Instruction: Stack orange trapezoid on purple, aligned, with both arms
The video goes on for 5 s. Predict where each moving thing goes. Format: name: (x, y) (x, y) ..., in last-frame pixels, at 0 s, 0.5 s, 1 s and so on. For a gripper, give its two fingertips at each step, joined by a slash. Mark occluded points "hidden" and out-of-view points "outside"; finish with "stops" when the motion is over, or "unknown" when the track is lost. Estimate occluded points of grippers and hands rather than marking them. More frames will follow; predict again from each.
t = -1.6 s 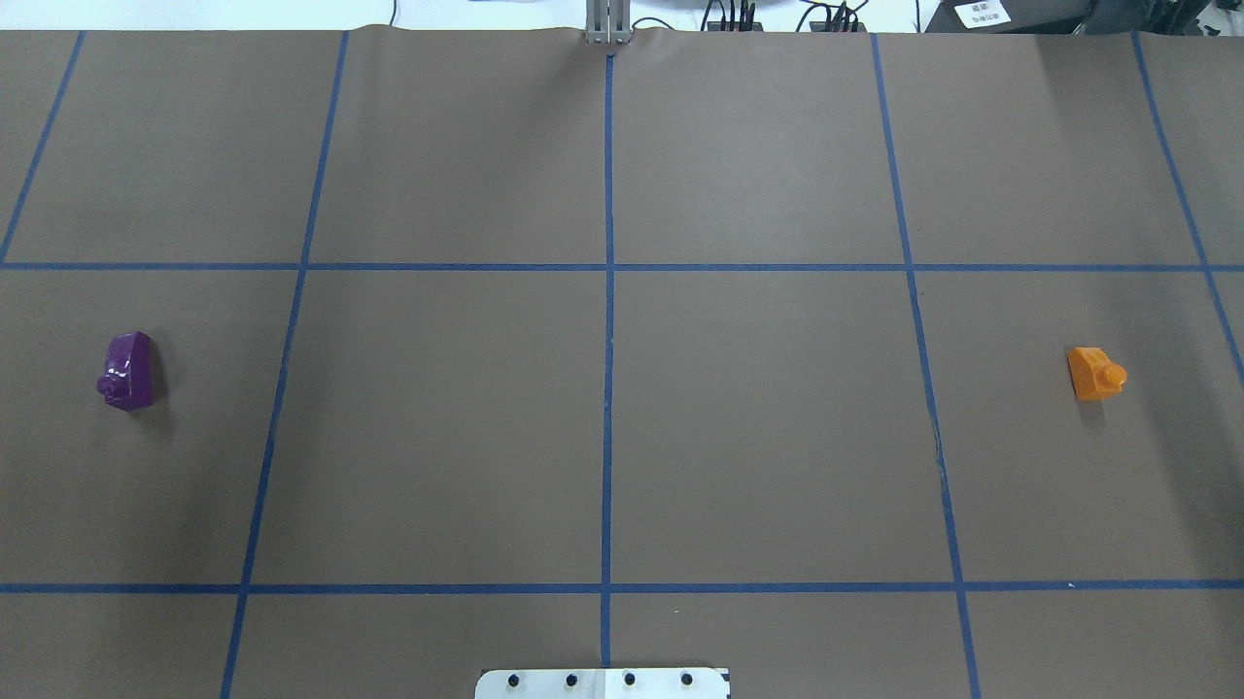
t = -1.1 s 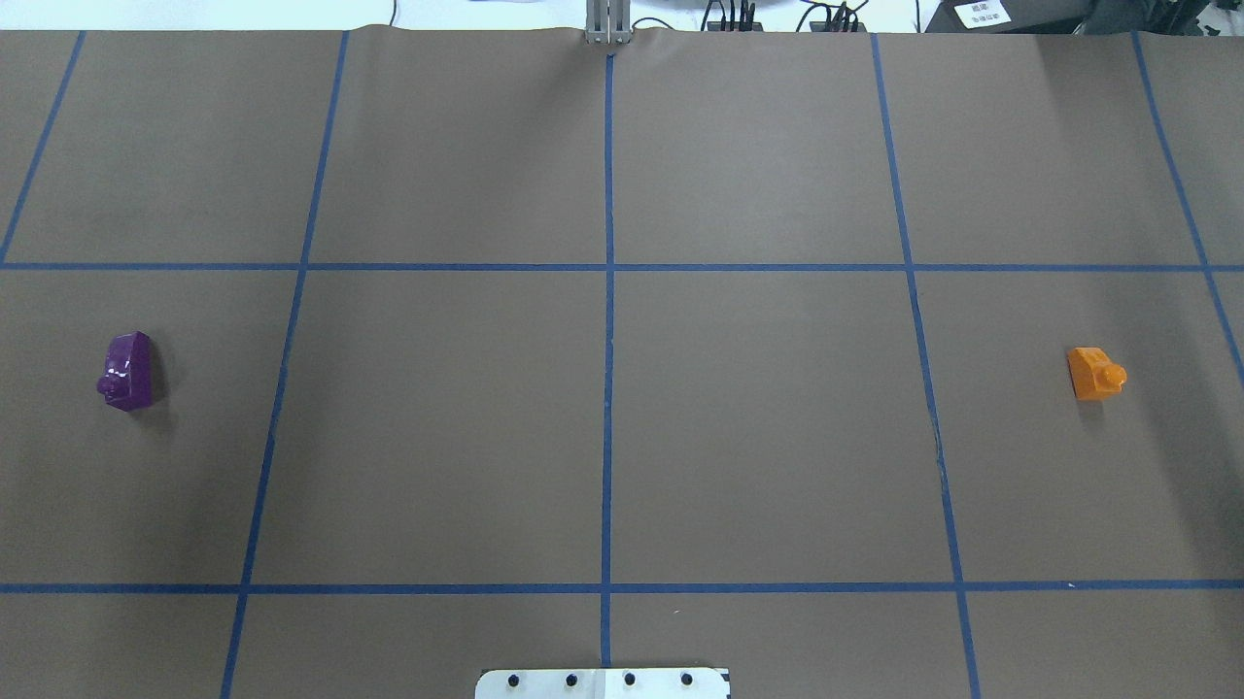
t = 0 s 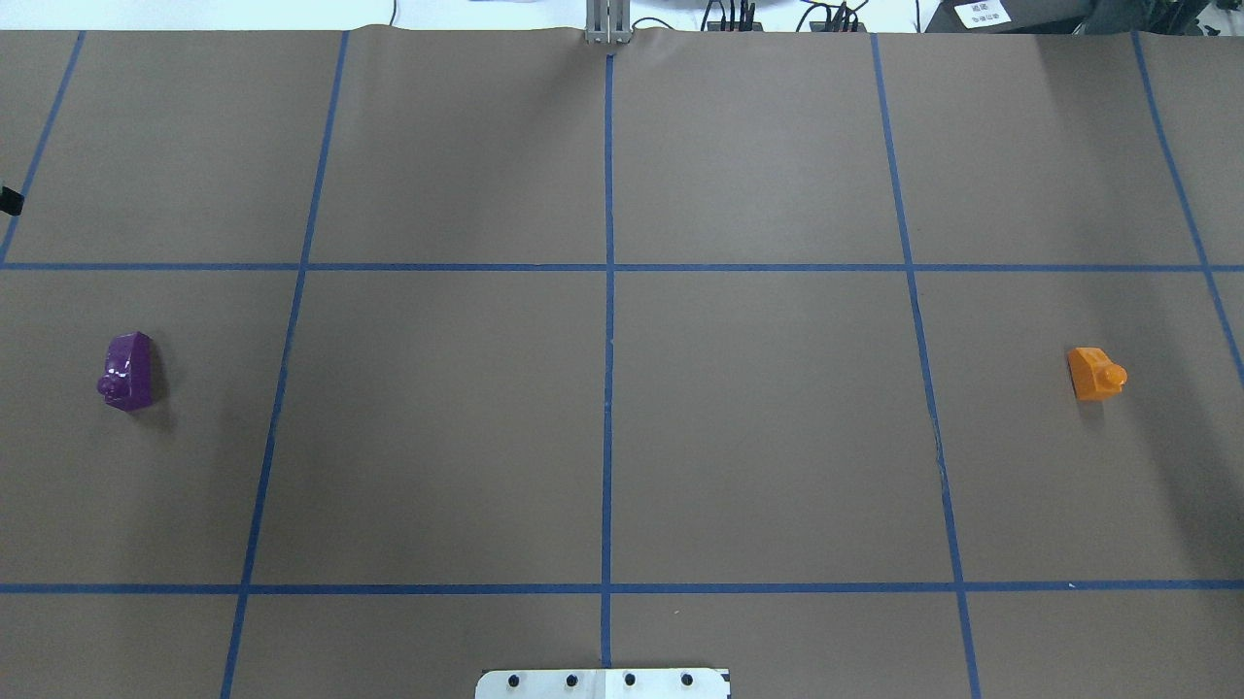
purple trapezoid block: (126, 371) (126, 371) (126, 371) (126, 371) (125, 373) (150, 370) (295, 305) (448, 284) (539, 299) (601, 322) (597, 328)
robot's left gripper: outside/(19, 211) (54, 307)/(131, 293) (91, 364)/(167, 353) (78, 385)/(152, 374) (102, 390)/(142, 385) (140, 385)/(168, 381) (274, 309)/(302, 306) (484, 284)/(512, 285) (577, 303)/(604, 305) (587, 327)/(614, 330) (576, 329)/(628, 335)

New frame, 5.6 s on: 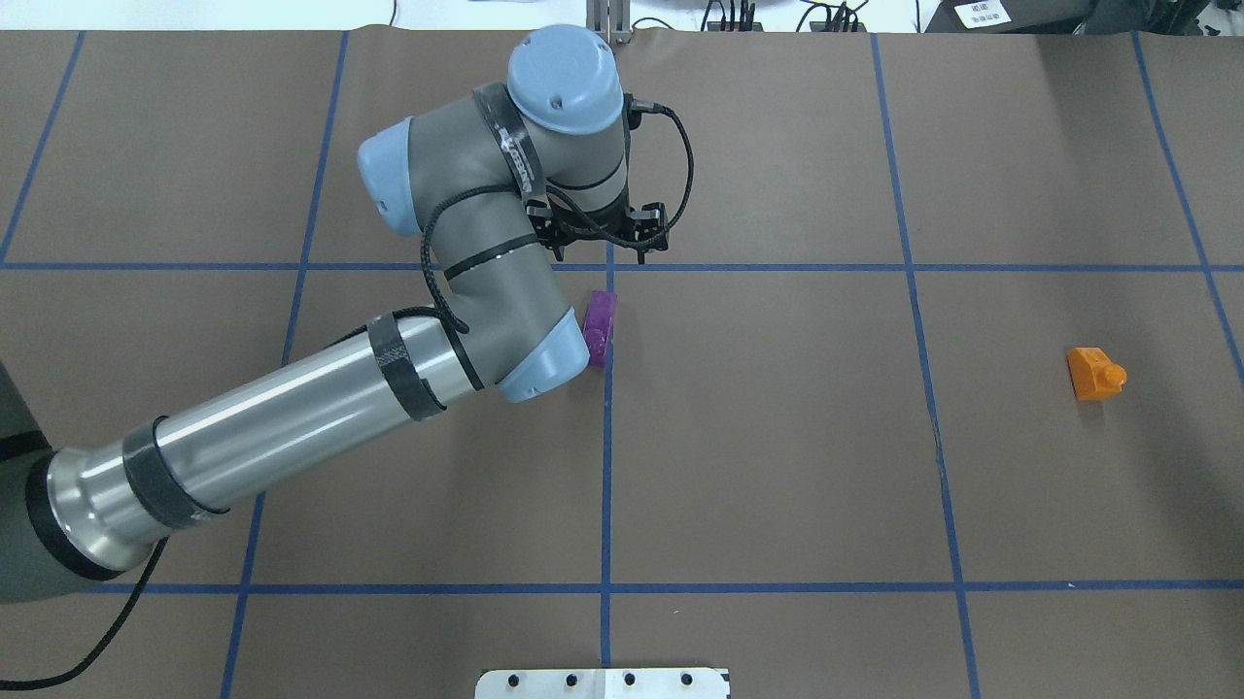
orange trapezoid block: (1094, 373) (1094, 373) (1094, 373) (1094, 373) (1094, 373) (1093, 372) (1091, 372) (1061, 364) (911, 325) (760, 287) (646, 281)
robot's left gripper: (564, 254)/(638, 257) (521, 195)/(602, 198) (482, 187)/(565, 190) (470, 192)/(553, 195) (467, 196)/(548, 199) (464, 199)/(545, 203) (461, 203)/(542, 207) (455, 202)/(536, 206) (373, 184)/(452, 196) (196, 154)/(273, 176) (102, 151)/(180, 177)
robot's right gripper: outside (1227, 267)/outside (1128, 339)/(1203, 335) (1081, 362)/(1151, 356) (1056, 369)/(1121, 361) (1066, 377)/(1128, 370) (1076, 378)/(1105, 375) (1063, 364)/(1088, 361) (967, 288)/(993, 290) (742, 254)/(770, 261) (638, 285)/(665, 292)

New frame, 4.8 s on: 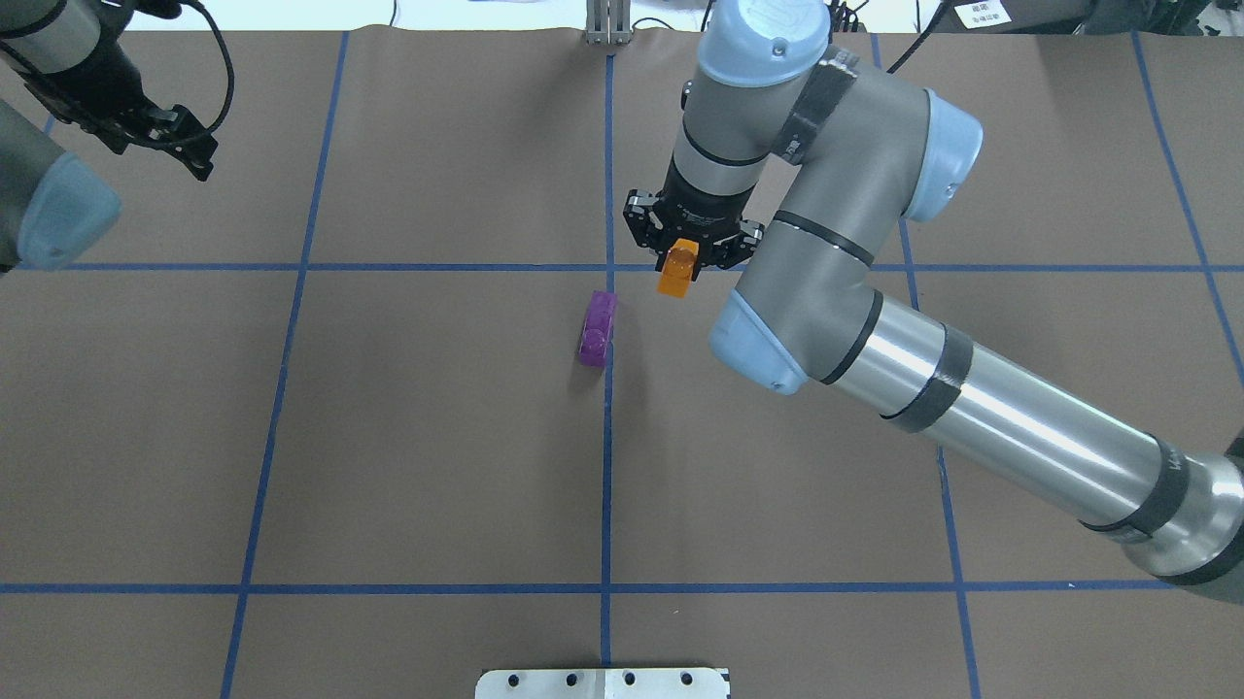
orange trapezoid block: (678, 266) (615, 295) (587, 304) (589, 311) (590, 319) stops
robot's left gripper: (129, 149)/(207, 174) (93, 154)/(170, 180) (90, 157)/(167, 183) (91, 158)/(168, 185) (92, 159)/(169, 186) (92, 160)/(169, 186) (91, 160)/(169, 187) (92, 160)/(169, 187) (94, 160)/(171, 186) (88, 154)/(165, 181) outside/(2, 174)
robot's right gripper: (664, 267)/(693, 274) (600, 295)/(627, 301) (580, 304)/(606, 310) (576, 316)/(603, 321) (583, 321)/(610, 326) (583, 326)/(609, 331) (579, 326)/(605, 331) (579, 325)/(605, 330) (562, 314)/(613, 324) (553, 265)/(630, 282) (781, 217)/(867, 217)

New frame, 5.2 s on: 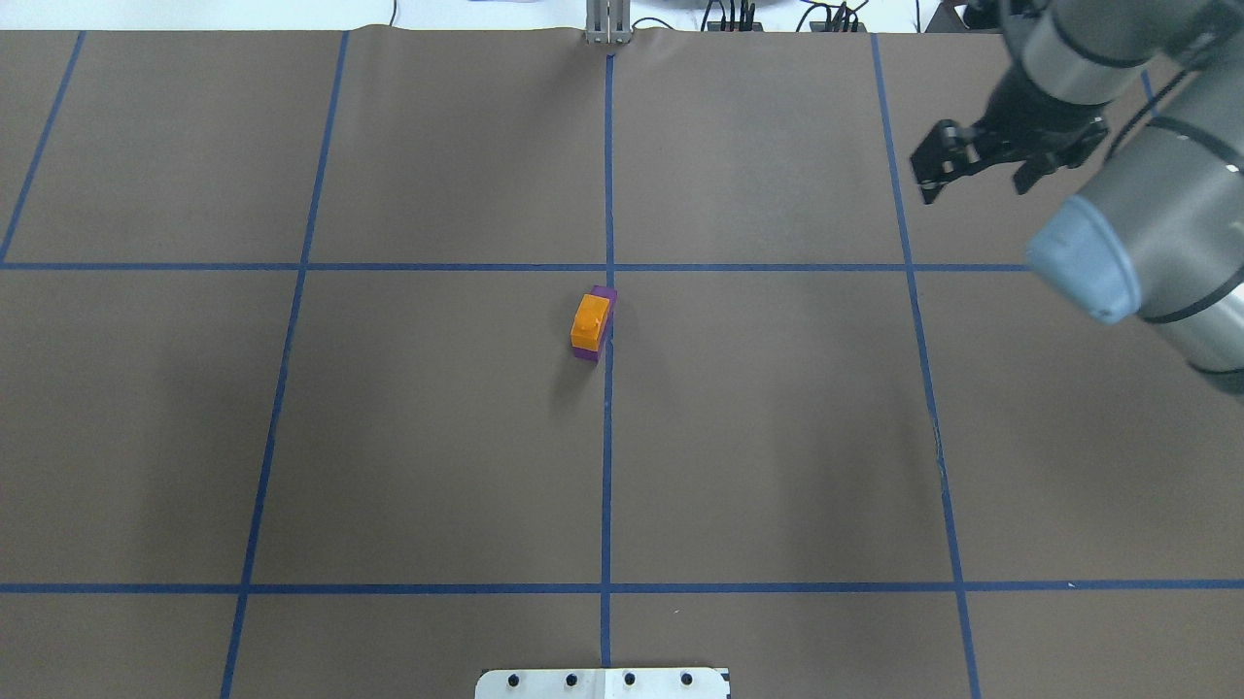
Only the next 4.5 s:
robot's right gripper: (917, 199)/(1003, 190) (1192, 190)/outside outside outside stops

